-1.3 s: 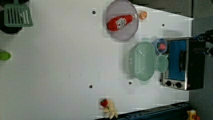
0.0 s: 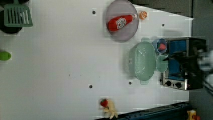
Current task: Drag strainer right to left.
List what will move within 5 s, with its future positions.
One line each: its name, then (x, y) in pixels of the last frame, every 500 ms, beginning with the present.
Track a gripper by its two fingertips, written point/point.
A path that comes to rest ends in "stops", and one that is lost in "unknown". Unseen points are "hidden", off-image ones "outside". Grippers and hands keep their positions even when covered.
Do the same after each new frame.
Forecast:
green oval strainer: (141, 61) (141, 62) (141, 64) (140, 65) (134, 65) (128, 65) (121, 66) (109, 65) (98, 64) (90, 63) (82, 63)
black robot gripper: (163, 60)/(173, 75) (151, 61)/(158, 75) (139, 61)/(144, 75) (127, 62)/(129, 75) (123, 61)/(124, 76) (118, 60)/(119, 76) (111, 60)/(111, 77) (98, 59)/(98, 76) (86, 58)/(85, 75) (77, 57)/(77, 75) (68, 56)/(68, 75)

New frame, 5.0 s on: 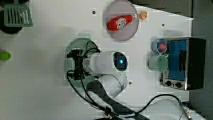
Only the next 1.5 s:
black robot gripper: (67, 56)/(67, 75) (99, 50)/(104, 67) (117, 46)/(126, 63) outside

